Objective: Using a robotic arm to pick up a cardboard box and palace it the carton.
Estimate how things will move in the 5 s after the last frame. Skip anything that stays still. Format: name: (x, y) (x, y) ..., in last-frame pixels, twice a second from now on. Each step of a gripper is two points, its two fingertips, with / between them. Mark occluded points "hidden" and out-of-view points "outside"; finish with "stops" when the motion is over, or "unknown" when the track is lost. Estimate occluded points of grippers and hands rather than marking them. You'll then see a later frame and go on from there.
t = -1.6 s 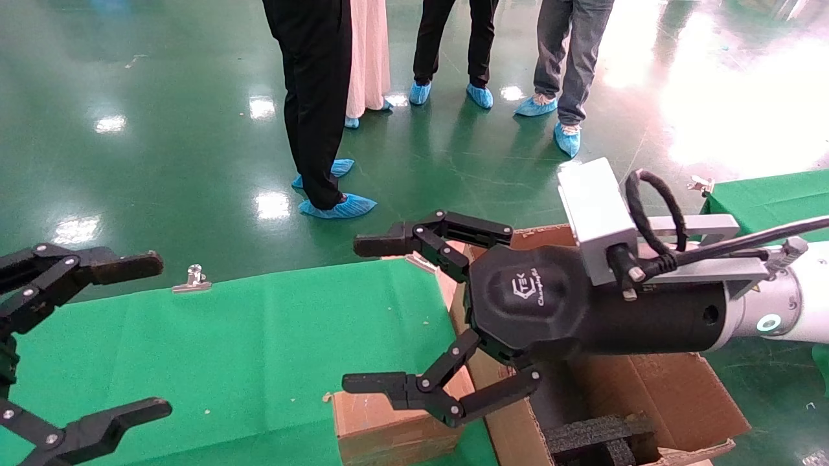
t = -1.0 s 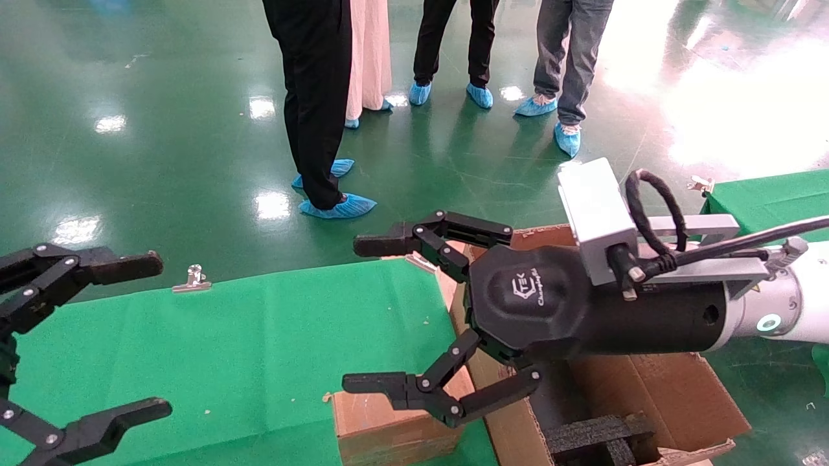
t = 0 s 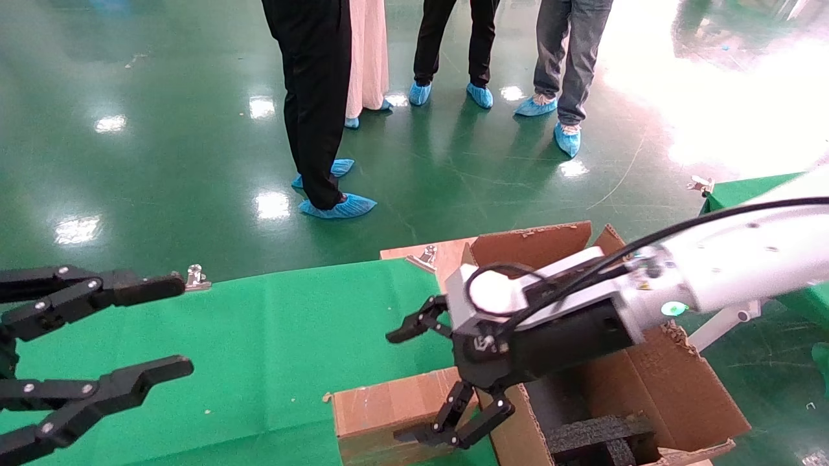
small brown cardboard box: (402, 419) (402, 419) (402, 419) (402, 419) (402, 419) (407, 393) (419, 328) (432, 263) (474, 236) (562, 267) (638, 293)
robot's left gripper: (118, 376)/(111, 295) (126, 346)/(124, 316) (127, 334)/(126, 327) (127, 339)/(125, 323) (123, 361)/(118, 304) (110, 389)/(102, 287) (99, 404)/(91, 279) stops
robot's right gripper: (392, 421)/(384, 344) (400, 428)/(382, 363) (418, 428)/(392, 371) (425, 423)/(397, 368) (420, 423)/(396, 374) (413, 418)/(397, 385) (412, 389)/(404, 373) (430, 253)/(425, 240) (520, 201)/(517, 188) (620, 230)/(618, 217) (651, 272)/(649, 260)

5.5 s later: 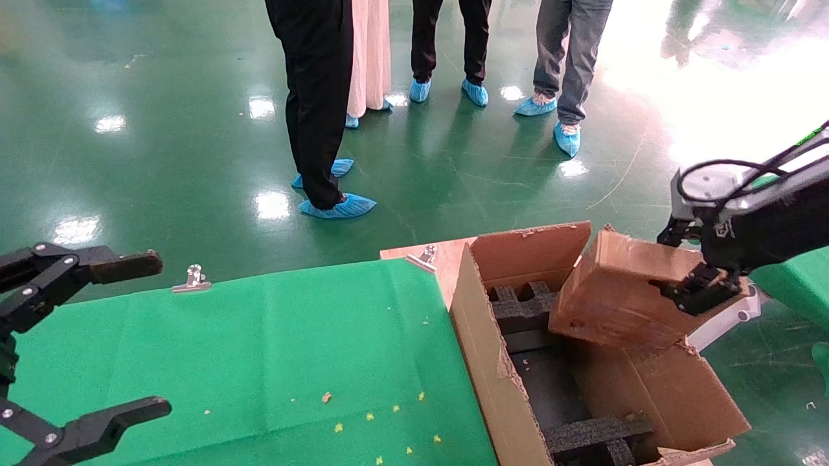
small brown cardboard box: (636, 290) (653, 307) (646, 313) (654, 319) (652, 326) (637, 330) (627, 337) (620, 346) (617, 354) stops
robot's right gripper: (650, 272)/(650, 261) (654, 278)/(661, 273) (654, 282)/(662, 280) (659, 287)/(667, 286) (657, 297)/(666, 296) (640, 301)/(648, 299) (628, 312)/(636, 310) (619, 327)/(626, 325) (614, 339)/(621, 337) (615, 347)/(622, 345) (613, 349)/(623, 346)

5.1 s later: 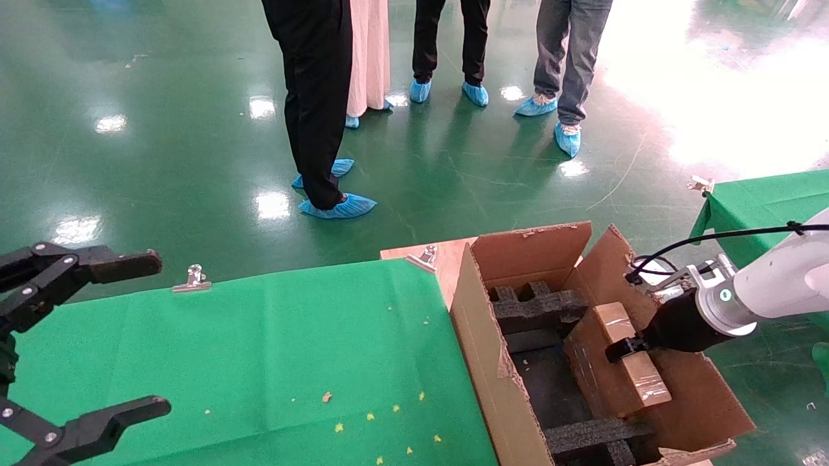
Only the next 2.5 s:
small brown cardboard box: (615, 361) (597, 371) (589, 373) stops
robot's right gripper: (612, 348)/(624, 345) (606, 334)/(632, 327) (588, 271)/(623, 261) (536, 215)/(569, 201) (508, 208)/(537, 190) (445, 241)/(469, 215)

